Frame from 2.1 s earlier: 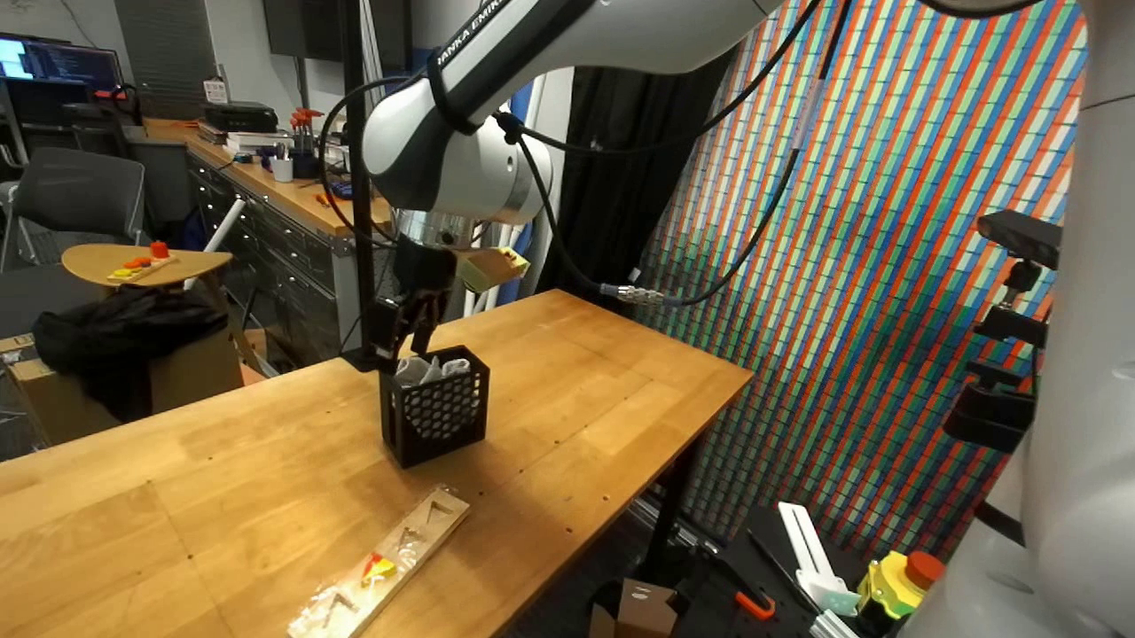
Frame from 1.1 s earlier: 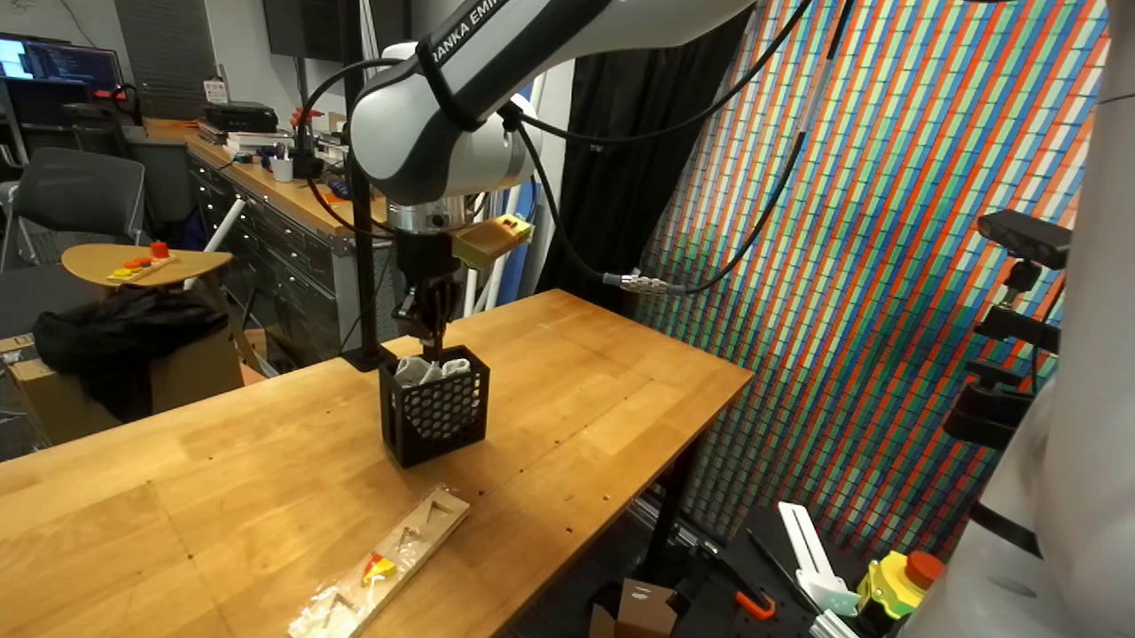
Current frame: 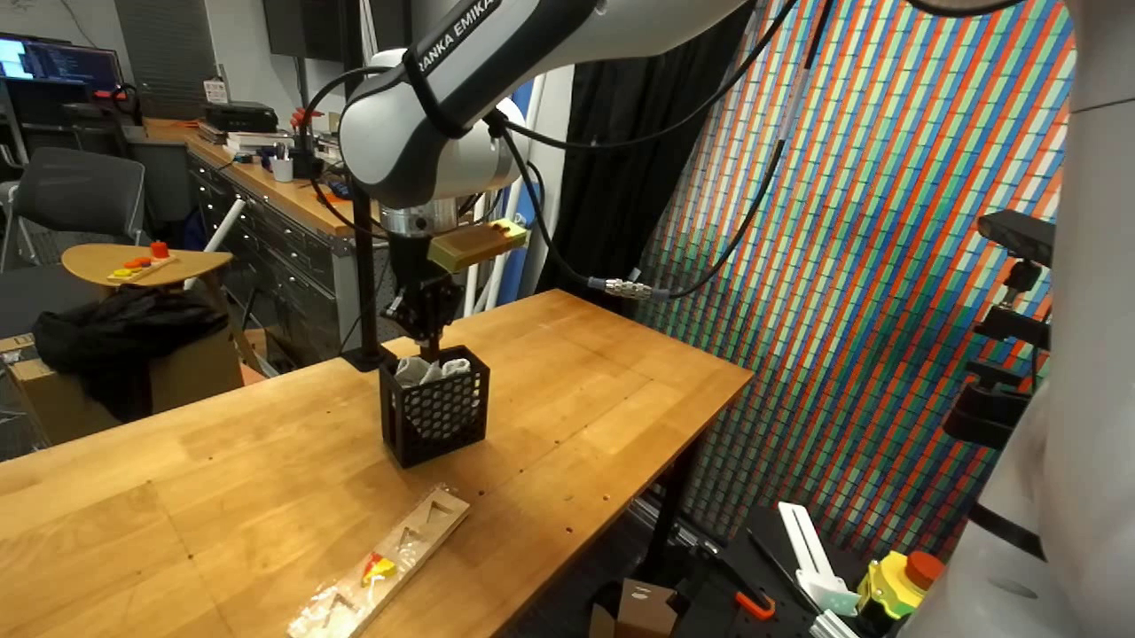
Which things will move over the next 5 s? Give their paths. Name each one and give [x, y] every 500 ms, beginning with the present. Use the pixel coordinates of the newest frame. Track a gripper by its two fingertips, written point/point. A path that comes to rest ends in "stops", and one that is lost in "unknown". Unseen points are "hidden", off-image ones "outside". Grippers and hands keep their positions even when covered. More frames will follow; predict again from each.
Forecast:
black perforated basket: [434, 406] [434, 406] [434, 406] [434, 406] [424, 411] [412, 418] [404, 426] stops
light grey cloth: [434, 390] [434, 391] [434, 392] [434, 395] [424, 406] [412, 416] [404, 422] stops
gripper: [432, 358]/[431, 358] [436, 357]/[435, 358] [435, 367]/[434, 368] [433, 381]/[433, 381] [431, 415]/[430, 415] [415, 432]/[415, 432] [408, 437]/[407, 438] [407, 401]/[407, 402] [390, 380]/[390, 380] [383, 380]/[382, 380] [384, 391]/[383, 392]

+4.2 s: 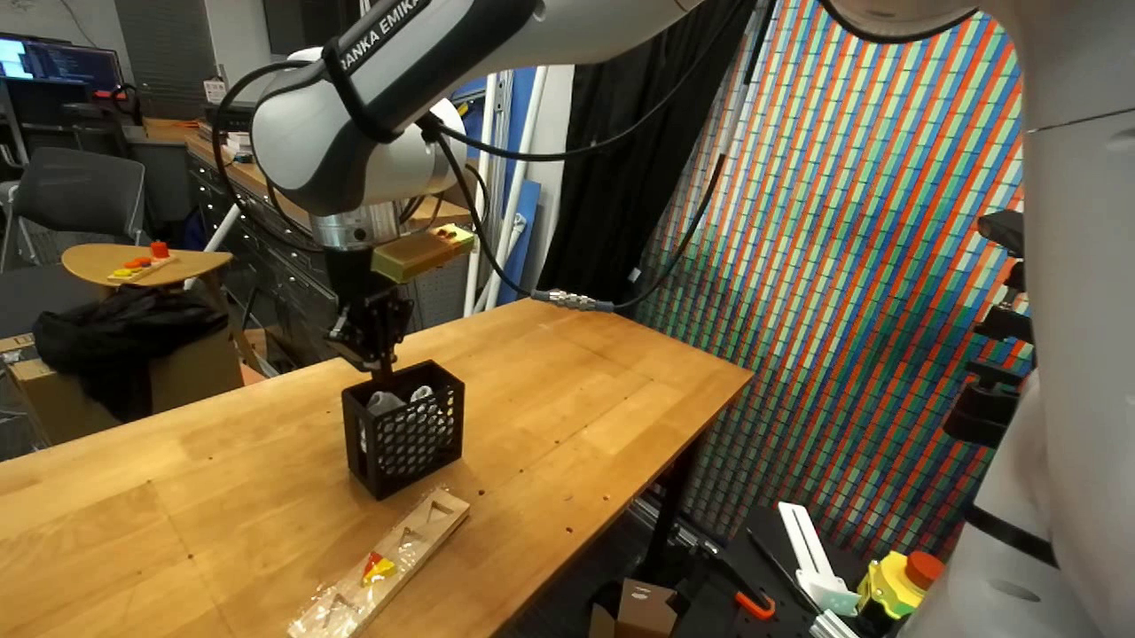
gripper: [385, 380]/[384, 380] [382, 382]/[382, 383] [385, 395]/[385, 395] [393, 402]/[393, 402] [397, 407]/[396, 407] [391, 405]/[390, 405] [400, 406]/[399, 406] [409, 394]/[408, 395] [414, 406]/[413, 406] [406, 432]/[405, 432] [392, 448]/[392, 448]

